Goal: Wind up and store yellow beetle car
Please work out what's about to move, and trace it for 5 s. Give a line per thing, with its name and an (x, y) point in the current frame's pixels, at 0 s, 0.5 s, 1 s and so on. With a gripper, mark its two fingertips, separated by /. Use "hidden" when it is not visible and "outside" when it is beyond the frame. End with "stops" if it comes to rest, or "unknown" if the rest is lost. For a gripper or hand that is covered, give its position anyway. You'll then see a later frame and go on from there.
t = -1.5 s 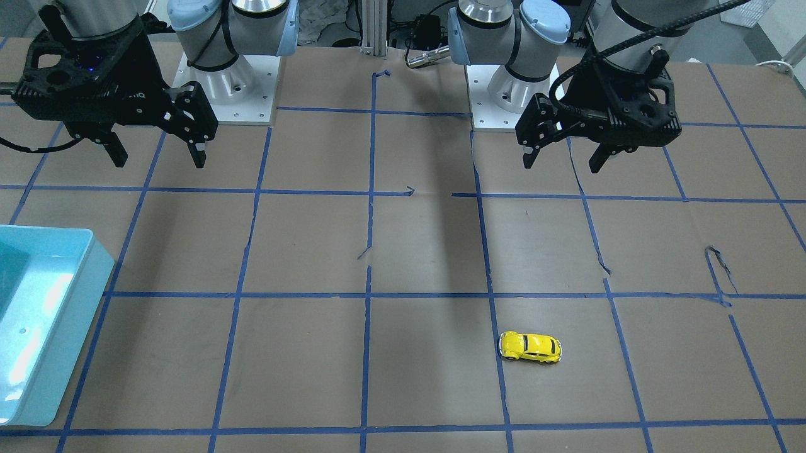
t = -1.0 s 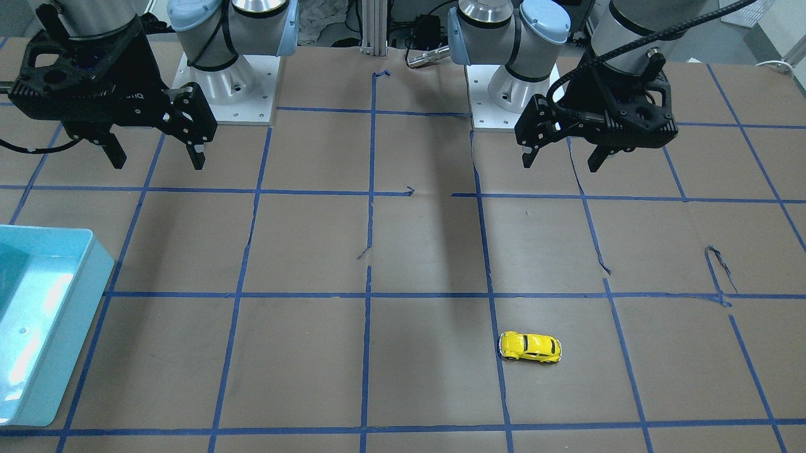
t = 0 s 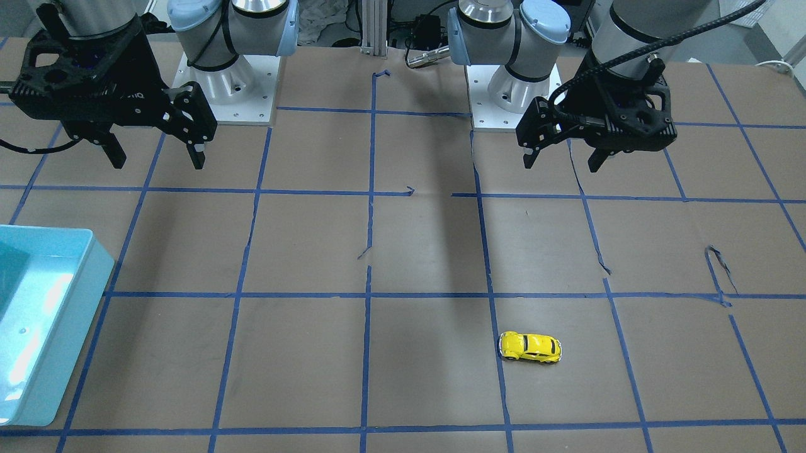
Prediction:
robot's left gripper: (591, 171)/(533, 168) (590, 170)/(532, 167) (587, 166)/(530, 163) (588, 166)/(531, 164) (594, 178)/(538, 179) (592, 209)/(559, 239) (564, 261)/(557, 304) (535, 300)/(537, 345) (524, 328)/(528, 373) (522, 331)/(527, 375) (522, 341)/(525, 368)
robot's right gripper: (199, 166)/(125, 165) (199, 166)/(126, 165) (199, 166)/(126, 164) (199, 164)/(125, 163) (204, 170)/(131, 173) (206, 179)/(133, 183) (205, 180)/(132, 183) (210, 181)/(139, 185) (227, 182)/(161, 189) (224, 172)/(158, 178) (217, 161)/(148, 167)

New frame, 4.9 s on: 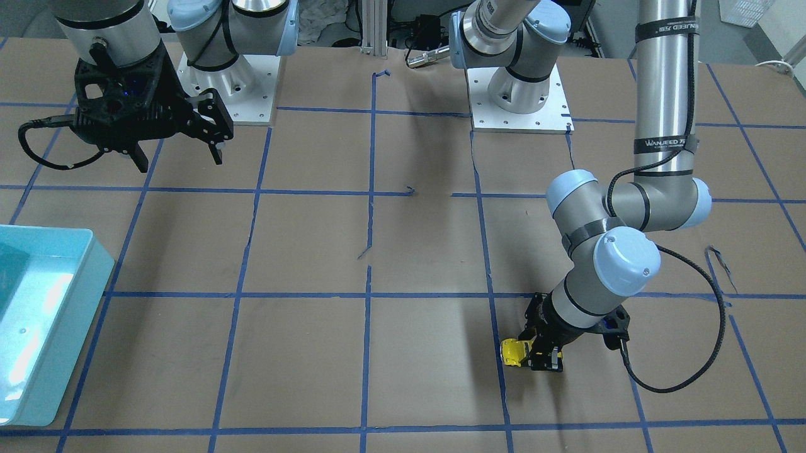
yellow beetle toy car: (530, 354) (498, 351) (466, 349) (462, 353) (468, 358) (495, 361) (522, 365) (546, 366) (570, 366) (584, 366) (565, 364)
robot's left gripper: (522, 340)/(526, 369) (519, 346)/(523, 368) (460, 342)/(464, 364) (444, 340)/(447, 362) (459, 350)/(460, 372) (478, 354)/(480, 376) (511, 358)/(514, 379) (543, 359)/(546, 380) (567, 360)/(571, 380) (582, 360)/(585, 381) (591, 360)/(596, 382)
robot's right gripper: (217, 162)/(148, 168) (217, 164)/(146, 173) (219, 175)/(147, 185) (224, 170)/(153, 180) stops

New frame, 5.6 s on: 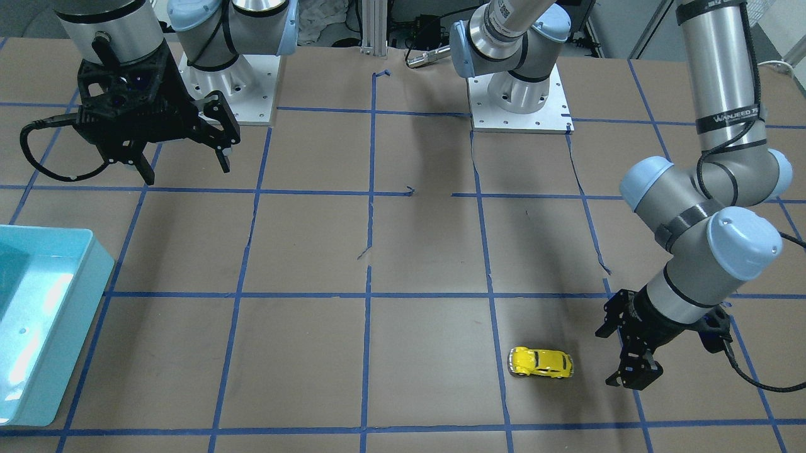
yellow beetle toy car: (540, 362) (441, 352) (346, 342) (312, 338) (278, 335) (264, 333) (264, 333) (264, 333) (264, 334) (266, 337) (165, 329)
robot's left gripper: (598, 342)/(609, 386) (629, 310)/(625, 353) (647, 261)/(614, 291) (649, 211)/(600, 228) (609, 189)/(555, 199) (588, 178)/(531, 182) (581, 165)/(523, 167) stops
robot's right gripper: (224, 170)/(155, 180) (225, 169)/(155, 180) (227, 169)/(158, 181) (230, 170)/(163, 187) (221, 203)/(163, 238) (247, 275)/(215, 324) (280, 299)/(265, 347) (281, 309)/(267, 355) (273, 308)/(259, 351) (259, 322)/(251, 344) (231, 325)/(218, 348)

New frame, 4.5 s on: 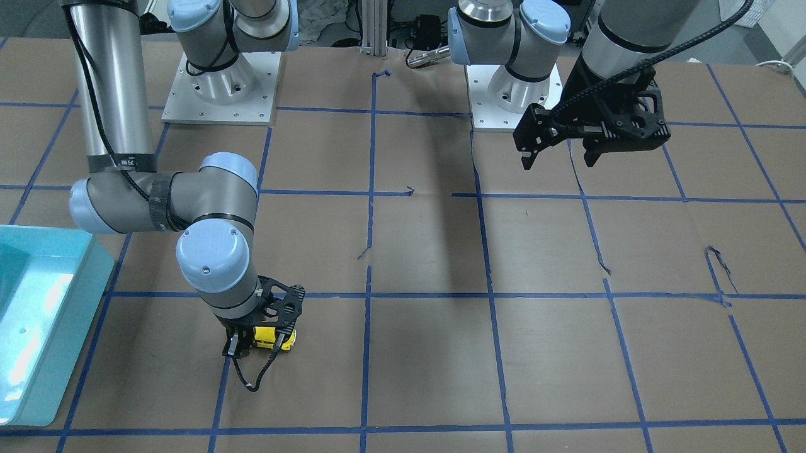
yellow beetle toy car: (266, 337) (159, 329) (52, 320) (6, 318) (15, 321) (23, 325) (27, 334) stops
robot's right gripper: (259, 322)/(251, 344) (226, 325)/(214, 348) (38, 315)/(14, 340) outside outside (11, 314)/outside (21, 315)/(8, 340) (2, 297)/outside (87, 268)/(46, 315) (231, 244)/(178, 278) (212, 202)/(148, 213)

